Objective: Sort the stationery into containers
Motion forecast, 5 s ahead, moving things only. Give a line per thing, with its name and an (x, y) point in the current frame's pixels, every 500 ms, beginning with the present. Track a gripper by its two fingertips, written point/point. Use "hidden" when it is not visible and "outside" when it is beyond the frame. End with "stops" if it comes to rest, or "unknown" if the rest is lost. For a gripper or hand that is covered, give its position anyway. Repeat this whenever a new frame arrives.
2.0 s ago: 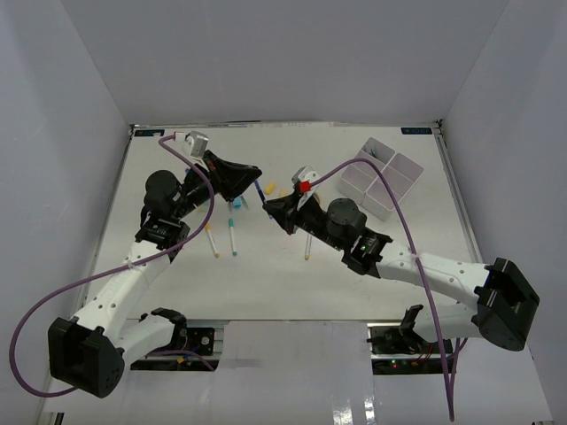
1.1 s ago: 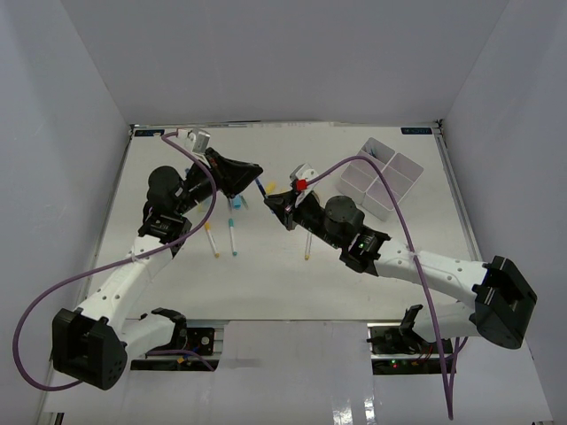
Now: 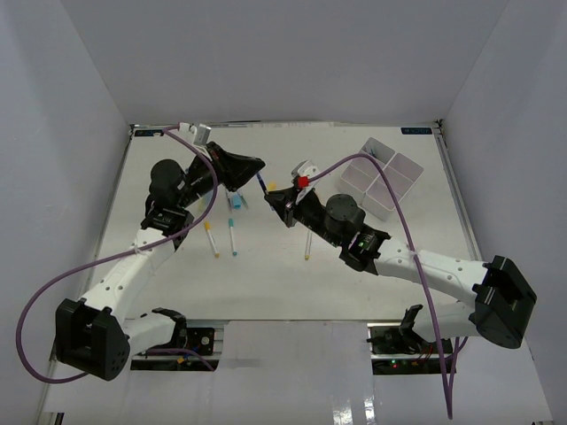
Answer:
blue pen with clear cap: (261, 182) (262, 178) (261, 174) (257, 174) (260, 171) (266, 167) (270, 163) stops
robot's left gripper: (263, 162)/(264, 163) (261, 159)/(266, 161) (259, 149)/(267, 153) (255, 143)/(266, 148) (242, 143)/(257, 143) (239, 145)/(253, 146) (252, 164)/(262, 166) (273, 164)/(281, 167) (276, 161)/(282, 163) (280, 163)/(282, 164) (281, 164)/(283, 164)
robot's right gripper: (265, 194)/(266, 193) (266, 187)/(267, 186) (268, 186)/(269, 185) (265, 187)/(266, 187) (267, 188)/(268, 187) (273, 180)/(274, 179) (274, 173)/(275, 172) (274, 173)/(275, 173) (274, 173)/(275, 172) (274, 173)/(275, 172) (274, 178)/(282, 172)

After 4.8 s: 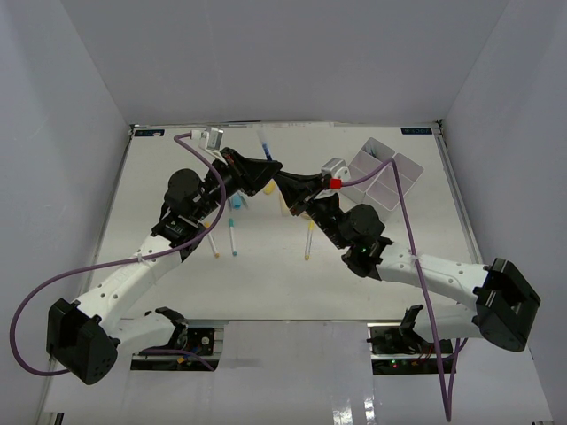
blue pen with clear cap: (270, 159) (272, 167) (271, 175) (269, 183) (268, 191) (276, 203) (281, 212) stops
robot's left gripper: (280, 163)/(282, 163) (280, 169)/(282, 170) (283, 184)/(284, 186) (275, 192)/(277, 195) (274, 193)/(276, 195) (285, 210)/(287, 213) (288, 216)/(289, 219) stops
robot's right gripper: (274, 173)/(276, 172) (281, 195)/(298, 181) (294, 201)/(320, 182) (277, 170)/(308, 151) (260, 168)/(290, 154) (286, 161)/(305, 146) (284, 194)/(289, 176) (280, 197)/(281, 184) (277, 192)/(278, 185) (273, 193)/(273, 188) (271, 193)/(271, 190)

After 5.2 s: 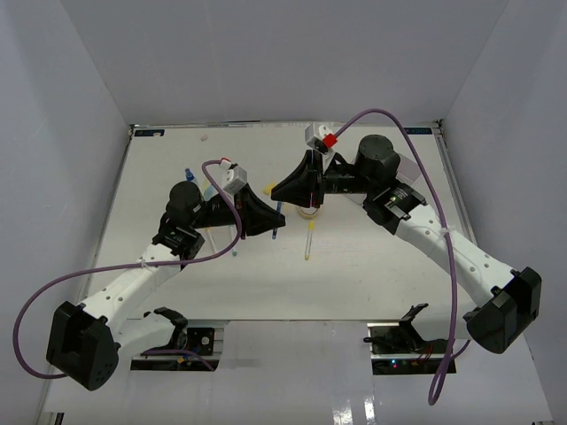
blue pen with clear cap: (278, 212) (278, 209) (278, 205) (278, 200) (277, 199) (277, 200) (277, 203) (275, 209) (275, 206) (277, 202) (279, 199)
robot's left gripper: (285, 217)/(285, 220) (285, 216)/(285, 218) (285, 207)/(286, 209) (284, 203)/(285, 205) (284, 200)/(285, 203) (284, 198)/(285, 201) (284, 200)/(285, 202) (282, 208)/(283, 210) (282, 202)/(283, 205) (283, 198)/(284, 200) (285, 195)/(286, 198)

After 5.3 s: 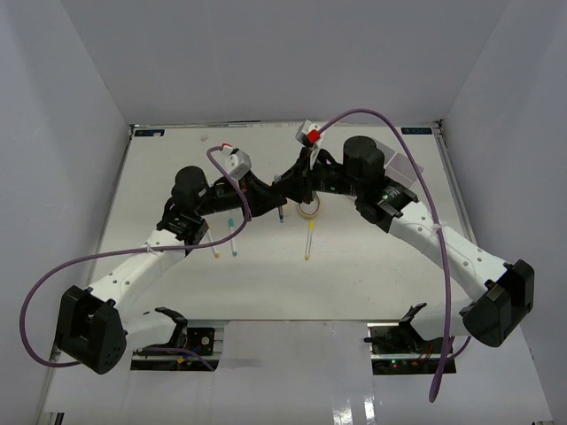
blue pen with clear cap: (279, 198) (280, 198) (281, 198) (280, 200) (279, 196) (275, 189) (273, 186) (270, 183) (268, 180) stops
robot's left gripper: (285, 195)/(286, 198) (286, 195)/(287, 197) (287, 195)/(287, 198) (286, 196)/(287, 198) (286, 194)/(287, 196) (281, 186)/(283, 188) (279, 185)/(281, 187) (275, 178)/(277, 180) stops
robot's right gripper: (269, 188)/(270, 185) (269, 187)/(271, 184) (270, 187)/(271, 184) (269, 190)/(272, 184) (270, 193)/(276, 180) (270, 209)/(275, 193) (281, 222)/(287, 211) (271, 211)/(276, 200) (263, 210)/(267, 202) (259, 196)/(262, 191) (259, 193)/(259, 193)

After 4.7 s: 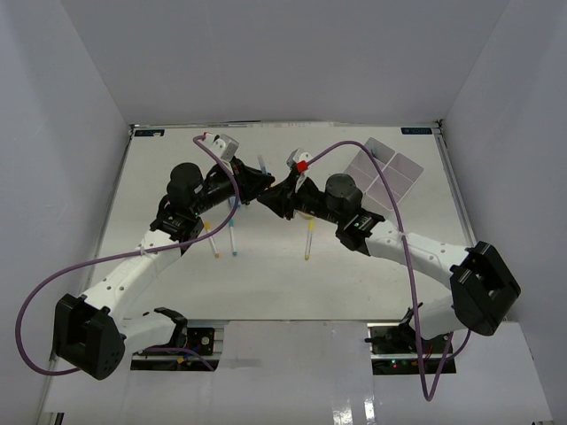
blue pen with clear cap: (267, 179) (268, 178) (268, 178) (268, 179) (269, 180) (270, 180) (271, 181) (275, 181) (279, 183) (285, 183) (290, 185)
robot's left gripper: (272, 175)/(274, 177) (273, 175)/(275, 177) (273, 175)/(275, 176) (273, 176)/(275, 177) (273, 176)/(275, 178) (275, 177)/(276, 179) (278, 177)/(279, 179) (278, 177)/(280, 179) (277, 175)/(282, 182) (274, 182)/(284, 194) (276, 158)/(284, 178)
robot's right gripper: (258, 196)/(260, 193) (260, 192)/(260, 192) (260, 200)/(265, 191) (264, 213)/(276, 194) (268, 206)/(281, 190) (263, 201)/(277, 183) (260, 192)/(265, 185) (262, 189)/(264, 187) (267, 189)/(268, 187) (275, 192)/(276, 190) (282, 199)/(283, 197)

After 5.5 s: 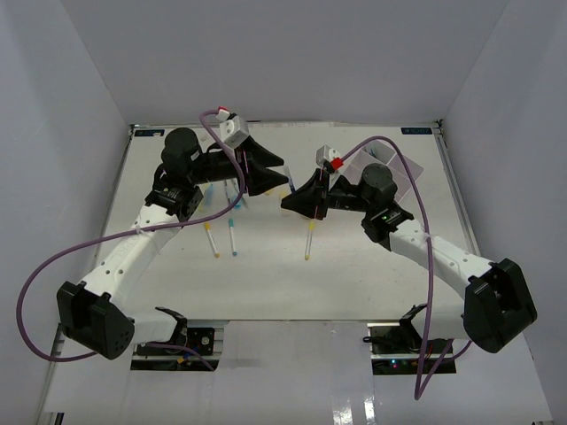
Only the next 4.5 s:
blue pen with clear cap: (292, 187) (291, 187) (291, 189) (289, 189) (290, 186) (293, 176) (297, 175) (301, 174) stops
robot's left gripper: (284, 161)/(288, 178) (289, 170)/(288, 185) (291, 174)/(290, 186) (291, 176)/(290, 182) (291, 172)/(291, 177) (294, 158)/(296, 161) (299, 156)/(302, 158) (303, 158)/(307, 160) (305, 157)/(309, 159) (303, 165)/(312, 170)
robot's right gripper: (280, 203)/(281, 201) (279, 203)/(279, 201) (279, 205)/(279, 203) (278, 207)/(278, 205) (278, 202)/(279, 200) (280, 191)/(281, 189) (285, 188)/(286, 186) (287, 188)/(288, 187) (288, 187)/(289, 186) (287, 184)/(289, 182)

